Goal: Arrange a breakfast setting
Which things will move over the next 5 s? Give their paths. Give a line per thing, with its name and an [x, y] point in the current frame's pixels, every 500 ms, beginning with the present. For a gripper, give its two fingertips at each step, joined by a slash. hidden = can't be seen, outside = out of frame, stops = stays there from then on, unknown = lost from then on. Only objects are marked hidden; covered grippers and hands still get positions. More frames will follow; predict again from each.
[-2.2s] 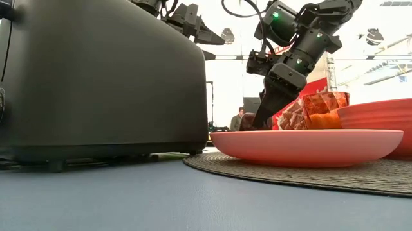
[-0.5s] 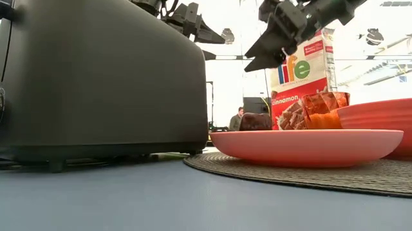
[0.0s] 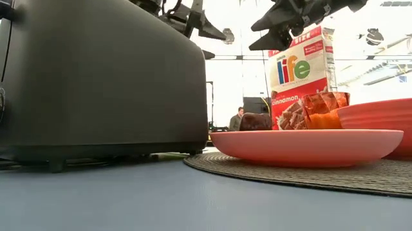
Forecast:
robot's left gripper: [217, 54]/[227, 37] [191, 66]/[203, 60] [184, 84]/[196, 80] [184, 103]/[196, 101] [185, 104]/[197, 102] [184, 104]/[197, 102] [188, 108]/[200, 106] [188, 108]/[200, 106] [189, 108]/[198, 106] [192, 107]/[197, 106] [195, 106]/[197, 106]

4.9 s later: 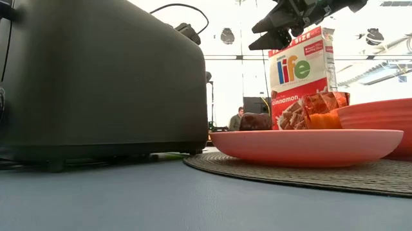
spoon with wooden handle: hidden hidden hidden [195, 55] [221, 14] [230, 2] [230, 2] [230, 2] [230, 3] [233, 3] [246, 6]
robot's left gripper: [195, 106]/[198, 106] [196, 105]/[197, 104] [197, 92]/[198, 92] [199, 49]/[199, 48] outside outside outside outside outside outside outside
robot's right gripper: [254, 29]/[251, 46] [254, 29]/[251, 46] [254, 29]/[251, 46] [253, 28]/[251, 45] outside/[241, 21] outside/[228, 15] outside/[226, 13] outside/[227, 6] [228, 1]/[228, 3] [228, 1]/[228, 3] [245, 4]/[244, 6]

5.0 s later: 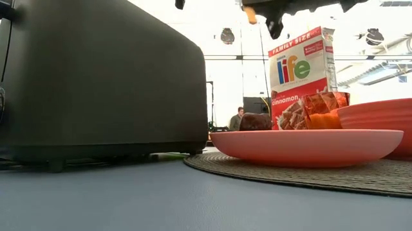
spoon with wooden handle: [246, 6] [294, 26] [335, 20] [350, 28] [387, 37] [404, 61] [407, 85] hidden hidden hidden hidden
coral ribbed bowl: [399, 128] [399, 128] [399, 128] [399, 128] [399, 128] [399, 128] [399, 128] [399, 128] [398, 128] [392, 125] [389, 124]
robot's left gripper: outside outside outside outside outside [220, 2]/outside stops
robot's right gripper: [245, 4]/[244, 6] [296, 24]/[297, 26] [344, 9]/[345, 12] outside outside outside outside outside outside outside outside

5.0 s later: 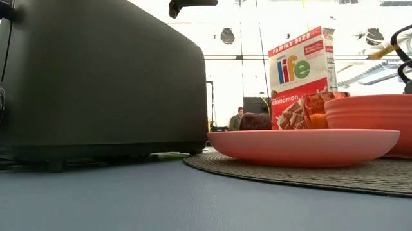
robot's left gripper: [219, 3]/outside [219, 3]/outside [219, 3]/outside [219, 3]/outside outside outside outside [118, 0]/outside [114, 21]/[110, 14] [116, 40]/[112, 33] [113, 45]/[109, 39]
robot's right gripper: outside outside outside outside outside outside outside [381, 16]/[380, 23] [352, 23]/[351, 28] outside/[342, 1] outside

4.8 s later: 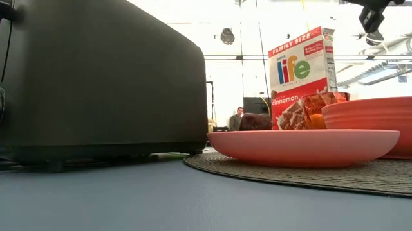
robot's left gripper: [115, 41]/[111, 35] [108, 43]/[102, 37] stops
robot's right gripper: outside outside [324, 1]/[323, 4] [314, 26]/[314, 28] [309, 44]/[308, 46] [315, 49]/[313, 52] [328, 57]/[324, 60] [329, 60]/[325, 62] [329, 60]/[325, 63] [327, 52]/[324, 55] [324, 60]/[321, 62]

